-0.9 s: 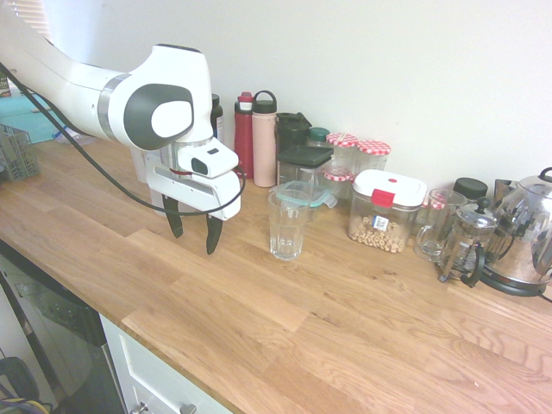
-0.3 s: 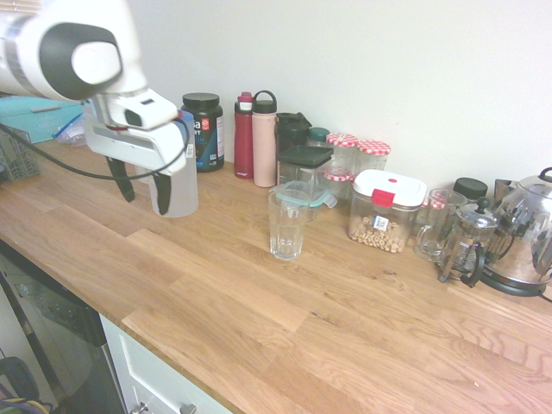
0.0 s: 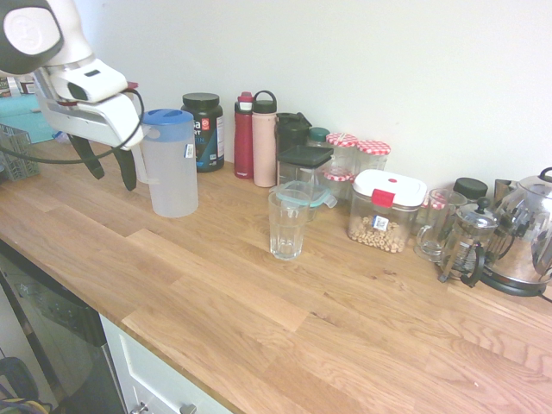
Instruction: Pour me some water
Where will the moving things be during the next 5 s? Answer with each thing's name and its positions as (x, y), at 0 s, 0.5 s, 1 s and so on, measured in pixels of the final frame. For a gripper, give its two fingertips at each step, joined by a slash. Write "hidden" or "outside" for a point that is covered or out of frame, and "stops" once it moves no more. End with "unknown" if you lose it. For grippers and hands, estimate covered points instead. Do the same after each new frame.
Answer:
translucent pitcher with blue lid: (167, 162) (167, 162) (167, 162) (170, 161) (170, 160) (166, 160) (137, 150) (138, 182) (191, 229) (272, 239) (310, 235)
gripper: (141, 182)/(113, 172) (153, 159)/(128, 152) (164, 150)/(139, 144) (168, 148)/(151, 143) (163, 147)/(154, 144) (159, 146)/(156, 145) (127, 130)/(124, 129) (134, 151)/(130, 151) (214, 199)/(209, 200) (301, 194)/(295, 196) (343, 152)/(339, 154)

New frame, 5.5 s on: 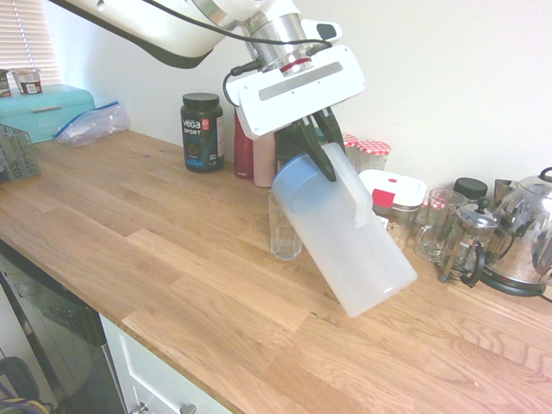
translucent pitcher with blue lid: (342, 230) (339, 228) (334, 206) (325, 171) (276, 203) (219, 198) (171, 152) (162, 129) (164, 145) (166, 157) (167, 165)
gripper: (345, 169)/(341, 171) (339, 166)/(335, 168) (343, 163)/(340, 165) (347, 114)/(342, 116) (303, 161)/(297, 162) (208, 173)/(203, 172) (148, 133)/(146, 132) (148, 113)/(146, 113) (150, 132)/(148, 131) (153, 148)/(152, 148) (155, 150)/(153, 149)

